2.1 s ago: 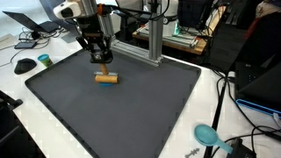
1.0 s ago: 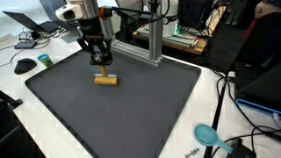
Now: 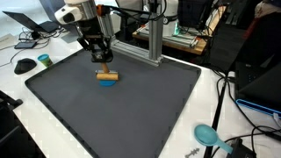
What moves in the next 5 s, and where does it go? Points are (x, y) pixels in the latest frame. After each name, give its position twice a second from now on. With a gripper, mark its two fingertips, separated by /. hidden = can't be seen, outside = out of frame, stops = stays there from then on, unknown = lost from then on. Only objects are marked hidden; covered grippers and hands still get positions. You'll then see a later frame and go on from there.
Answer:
wooden roller with black mount: (105, 67) (105, 66) (105, 66) (105, 66) (105, 65) (105, 65) (106, 65) (106, 64) (107, 62) (107, 59) (106, 51)
gripper: (97, 58)/(106, 58) (97, 57)/(106, 57) (97, 57)/(106, 57) (97, 57)/(106, 57) (97, 57)/(106, 57) (98, 57)/(107, 57) (98, 57)/(107, 56) (98, 56)/(107, 56) (98, 55)/(107, 55) (99, 53)/(108, 53) (95, 40)/(104, 40)

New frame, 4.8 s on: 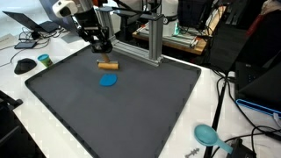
wooden roller with black mount: (105, 56) (107, 43) (113, 37) (119, 33) (125, 28) (129, 26) (133, 24) (138, 23) (141, 22) stops
gripper: (97, 47)/(105, 48) (98, 29)/(107, 31) (112, 16)/(121, 18) (118, 13)/(126, 15) (119, 15)/(127, 17) (122, 14)/(130, 16) (127, 9)/(135, 11) (132, 11)/(139, 12) (135, 10)/(142, 11) (135, 8)/(144, 9) (132, 3)/(147, 5)

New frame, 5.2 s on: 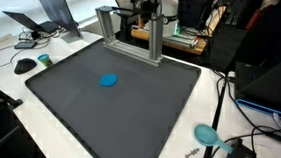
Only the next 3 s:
gripper: (132, 2)/(147, 4) outside outside (119, 1)/(137, 6) (106, 12)/(125, 18) (89, 17)/(106, 24) (88, 18)/(105, 25)

